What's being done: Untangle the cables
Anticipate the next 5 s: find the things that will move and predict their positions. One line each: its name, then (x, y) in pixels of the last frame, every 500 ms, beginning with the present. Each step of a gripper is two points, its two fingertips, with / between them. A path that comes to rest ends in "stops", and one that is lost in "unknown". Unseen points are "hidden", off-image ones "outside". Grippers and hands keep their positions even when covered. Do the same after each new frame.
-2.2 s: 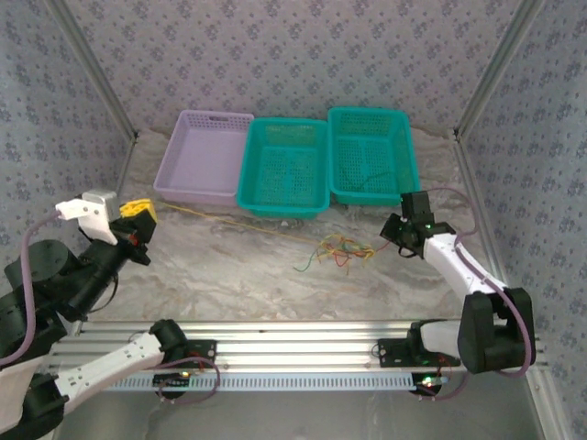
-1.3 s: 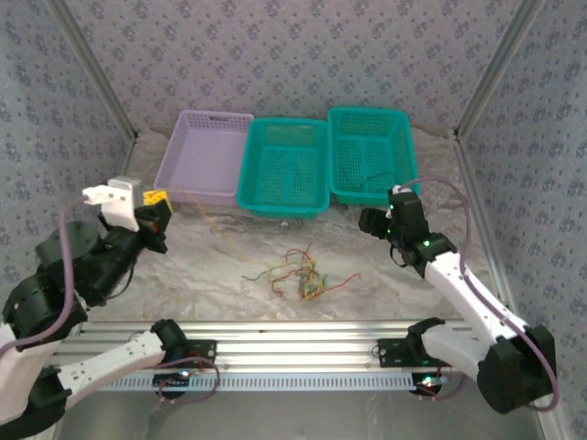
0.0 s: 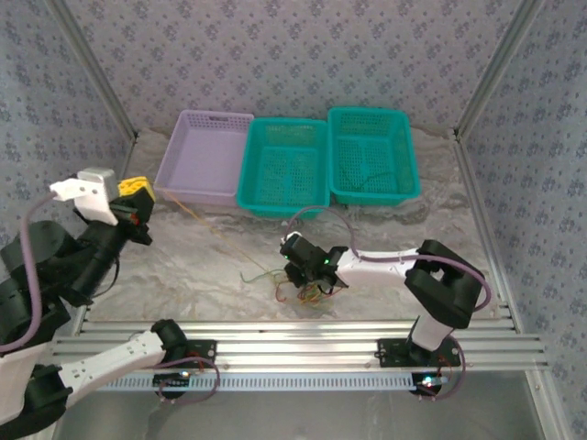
yellow cable: (239, 248) (227, 229) (232, 213) (239, 218) (243, 223) (244, 223) (244, 223) (249, 222) (270, 219) (287, 233) (285, 265)
yellow cable: (309, 290) (314, 278) (317, 275) (314, 277) (313, 277) (316, 276) (317, 276) (318, 272) (322, 258) (320, 251) (310, 258)
yellow cable: (297, 283) (299, 269) (307, 269) (304, 267) (302, 266) (305, 265) (305, 265) (308, 261) (312, 247) (310, 238) (298, 247)
red cable: (322, 287) (326, 278) (333, 278) (329, 280) (328, 280) (330, 278) (331, 278) (331, 272) (332, 258) (329, 248) (322, 251)
red cable: (291, 283) (302, 274) (303, 268) (299, 266) (300, 265) (304, 263) (306, 262) (308, 257) (313, 243) (310, 235) (296, 243)
green cable: (284, 280) (293, 267) (299, 262) (294, 260) (294, 260) (297, 261) (298, 261) (301, 259) (311, 248) (315, 244) (305, 255)
robot's left gripper: (149, 179)/(150, 179) (132, 163)/(133, 163) (134, 131)/(135, 131) (156, 153)/(157, 153) (158, 158)/(159, 158) (158, 161)/(159, 161) (161, 162)/(162, 163) (163, 164)/(165, 164) (208, 187)/(209, 188) (252, 230)/(264, 234) (260, 222)/(285, 228)
robot's right gripper: (293, 270)/(298, 267) (305, 255)/(309, 254) (307, 245)/(324, 242) (307, 256)/(321, 252) (312, 283)/(325, 276) (316, 275)/(332, 267) (326, 276)/(340, 272) (331, 280)/(333, 280) (337, 257)/(337, 257) (333, 251)/(333, 251) (322, 258)/(322, 258)

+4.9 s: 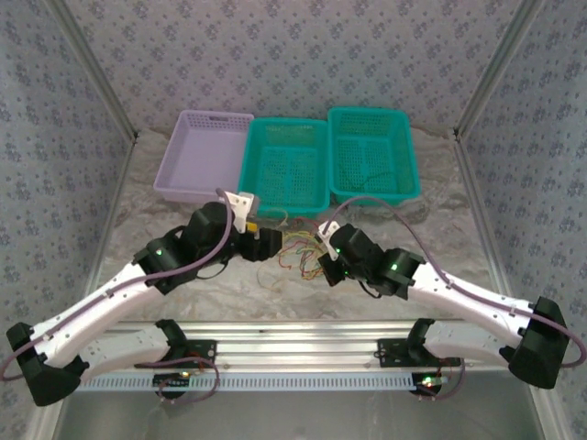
yellow cable: (285, 263) (284, 270) (283, 272) (282, 273) (287, 271) (293, 267) (256, 285) (238, 277) (236, 267) (233, 267) (229, 272)
yellow cable: (311, 258) (308, 258) (306, 259) (305, 259) (311, 248) (319, 233) (370, 213) (374, 197) (338, 169) (297, 156) (299, 180)
yellow cable: (299, 246) (293, 250) (289, 251) (287, 252) (295, 243) (305, 231) (265, 267) (249, 271) (248, 263) stops
red cable: (321, 250) (324, 255) (323, 257) (322, 257) (316, 247) (309, 236) (280, 259) (266, 267) (263, 261) stops
red cable: (296, 242) (296, 247) (293, 250) (291, 250) (286, 239) (281, 225) (247, 245) (240, 250) stops
green cable: (305, 255) (304, 257) (299, 257) (297, 257) (304, 246) (313, 232) (268, 266) (251, 270) (250, 262) stops
robot's left gripper: (257, 228)/(281, 235) (267, 225)/(293, 231) (264, 224)/(285, 227) (270, 226)/(289, 229) (277, 231)/(278, 232) (241, 223)/(242, 223) (217, 229)/(217, 229) (214, 236)/(215, 236) (226, 243)/(226, 243) stops
robot's right gripper: (323, 258)/(323, 257) (322, 259)/(322, 259) (319, 261)/(319, 261) (317, 261)/(318, 261) (318, 261)/(318, 261) (354, 237)/(354, 237) (407, 237)/(407, 237) (408, 233)/(408, 233) (356, 189)/(357, 189) (303, 154)/(303, 154) (300, 160)/(315, 159)

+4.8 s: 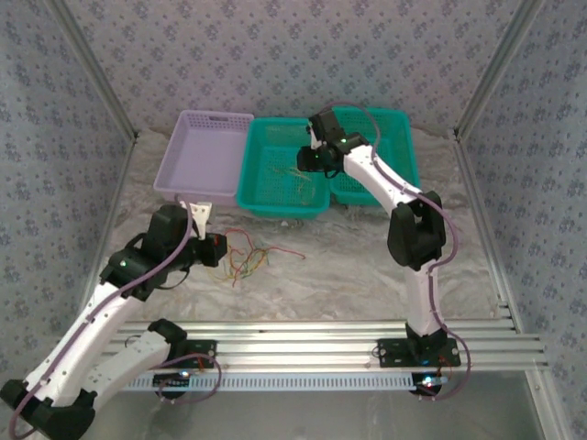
yellow cable: (230, 269) (228, 275) (226, 280) (224, 282) (224, 282) (223, 282) (221, 284) (221, 285) (294, 252) (347, 251) (345, 264)
yellow cable: (248, 262) (249, 266) (251, 271) (251, 271) (250, 270) (249, 269) (252, 269) (253, 270) (306, 226) (345, 242) (337, 249)
red cable: (263, 258) (262, 258) (260, 258) (258, 259) (256, 259) (254, 259) (254, 259) (255, 261) (298, 236) (324, 245) (318, 269)
red cable: (238, 247) (239, 248) (241, 249) (242, 250) (241, 250) (240, 250) (242, 249) (243, 250) (278, 227) (336, 246) (334, 262)
green cable: (249, 262) (252, 266) (254, 269) (254, 270) (252, 269) (250, 268) (254, 269) (256, 272) (309, 231) (354, 249) (346, 257)
robot's left gripper: (226, 241)/(226, 241) (225, 240)/(225, 240) (225, 240)/(225, 240) (224, 240)/(225, 240) (224, 240)/(224, 240) (224, 240)/(224, 240) (224, 240)/(224, 240) (224, 241)/(224, 241) (215, 241)/(216, 241) (208, 238)/(209, 239) (253, 243)/(275, 250)
robot's right gripper: (302, 164)/(313, 164) (294, 174)/(310, 170) (291, 253)/(305, 250) (281, 242)/(297, 246) (279, 236)/(296, 241) (270, 246)/(284, 255) (264, 235)/(276, 243) (263, 232)/(267, 235) (331, 198)/(331, 198) (381, 206)/(381, 206) (341, 214)/(342, 214)

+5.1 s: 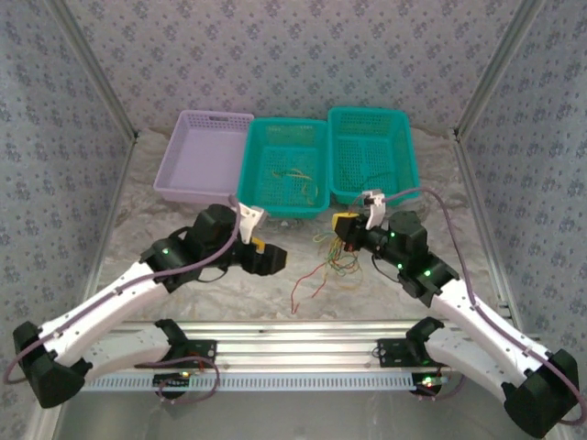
yellow cable: (341, 267) (327, 273) (316, 271) (309, 270) (310, 270) (309, 269) (304, 266) (300, 262) (294, 260) (287, 260) (269, 265)
yellow cable: (333, 249) (321, 257) (315, 258) (311, 257) (311, 257) (309, 255) (303, 249) (297, 244) (288, 240) (274, 238) (260, 243)
red cable: (315, 274) (307, 287) (303, 287) (301, 289) (301, 289) (304, 288) (311, 284) (317, 280) (326, 267) (337, 241) (349, 213)
red cable: (331, 265) (320, 272) (315, 272) (313, 273) (313, 273) (312, 271) (309, 266) (307, 261) (299, 254) (284, 244) (263, 244)
green cable: (342, 258) (328, 264) (322, 263) (318, 264) (319, 265) (318, 263) (315, 257) (312, 251) (303, 245) (286, 239) (269, 243)
robot's left gripper: (264, 246)/(286, 255) (278, 240)/(303, 248) (294, 244)/(307, 244) (298, 240)/(306, 238) (288, 249)/(299, 246) (295, 252)/(301, 249) (296, 255)/(298, 254) (293, 255)/(293, 255) (257, 248)/(258, 248) (231, 251)/(232, 251) (214, 254)/(215, 254)
robot's right gripper: (334, 217)/(334, 217) (314, 226)/(315, 225) (308, 223)/(308, 223) (304, 226)/(304, 226) (304, 226)/(304, 226) (300, 229)/(300, 228) (300, 225)/(300, 225) (299, 227)/(299, 227) (338, 210)/(338, 210) (375, 211)/(376, 211) (425, 210)/(426, 210)

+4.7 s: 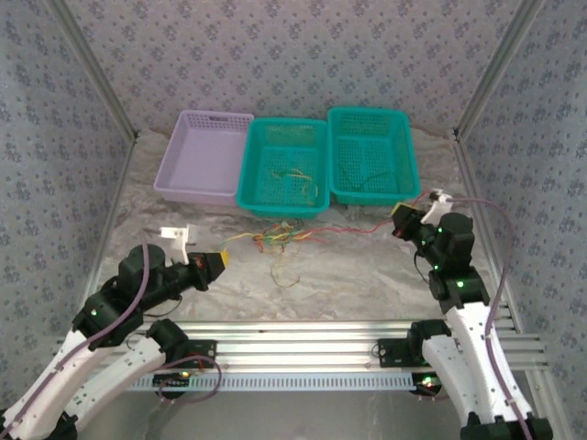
yellow cable: (284, 260) (259, 268) (233, 275) (231, 277) (236, 278) (236, 277) (235, 276) (235, 277) (237, 277) (239, 277) (239, 272)
yellow cable: (269, 237) (254, 247) (238, 256) (242, 254) (251, 253) (252, 251) (251, 250) (253, 249) (255, 251) (256, 250) (254, 236)
red cable: (341, 230) (354, 202) (366, 174) (294, 147) (243, 157) (228, 171) (223, 182) (219, 191) (210, 189) (202, 187) (200, 186)
red cable: (278, 239) (254, 248) (229, 257) (236, 259) (255, 264) (255, 260) (252, 257) (249, 256) (255, 260) (260, 261) (256, 249)
green cable: (280, 236) (262, 248) (244, 259) (251, 263) (264, 265) (265, 263) (264, 261) (261, 260) (266, 263) (269, 263) (264, 248)
robot's left gripper: (227, 255)/(227, 255) (212, 257)/(212, 258) (233, 255)/(234, 255) (238, 255)/(239, 255) (244, 256)/(245, 256) (245, 254)/(246, 255) (246, 254)/(246, 255) (247, 255)/(248, 255) (249, 258)/(250, 258) (248, 255)/(249, 255) (241, 240)/(241, 239)
robot's right gripper: (397, 206)/(397, 206) (420, 202)/(420, 202) (431, 150)/(432, 150) (337, 89)/(337, 89) (259, 99)/(260, 99) (221, 126)/(222, 125) (233, 124)/(234, 123) (228, 151)/(231, 150) (223, 154)/(247, 146) (244, 139)/(274, 127) (285, 230)/(307, 210)

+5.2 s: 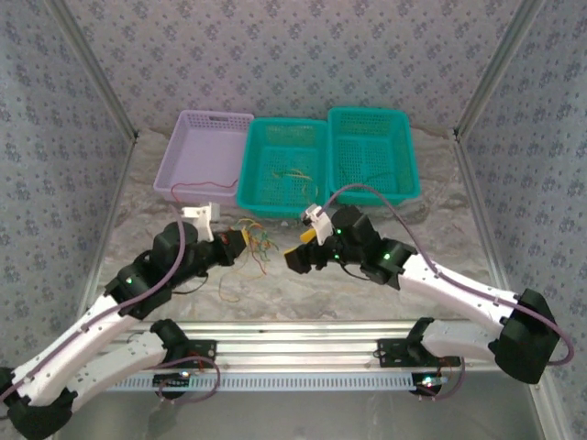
yellow cable: (239, 269) (238, 267) (239, 265) (238, 265) (237, 266) (237, 266) (236, 265) (236, 265) (257, 267) (303, 258) (339, 254)
yellow cable: (253, 230) (253, 225) (249, 222) (249, 225) (247, 227) (241, 225) (240, 224) (239, 223) (261, 218) (280, 208) (243, 224)
red cable: (254, 245) (251, 238) (249, 236) (250, 239) (250, 241) (250, 240) (248, 244) (246, 248) (276, 244) (332, 231) (367, 226)
green cable: (262, 242) (260, 235) (257, 230) (256, 231) (255, 232) (252, 231) (250, 234) (249, 238) (290, 229) (341, 220) (381, 230)
robot's left gripper: (246, 234)/(246, 234) (247, 228)/(248, 227) (243, 225)/(244, 224) (242, 227)/(243, 227) (239, 230)/(240, 229) (235, 230)/(236, 229) (234, 229)/(235, 229) (233, 230)/(234, 230) (214, 235)/(215, 235) (206, 233)/(207, 233) (190, 227)/(191, 226)
robot's right gripper: (284, 254)/(301, 239) (274, 264)/(288, 251) (277, 257)/(291, 245) (276, 238)/(288, 229) (268, 236)/(281, 226) (270, 236)/(279, 228) (264, 239)/(268, 235) (260, 235)/(260, 235) (300, 221)/(300, 221) (354, 222)/(354, 222) (397, 236)/(397, 236)

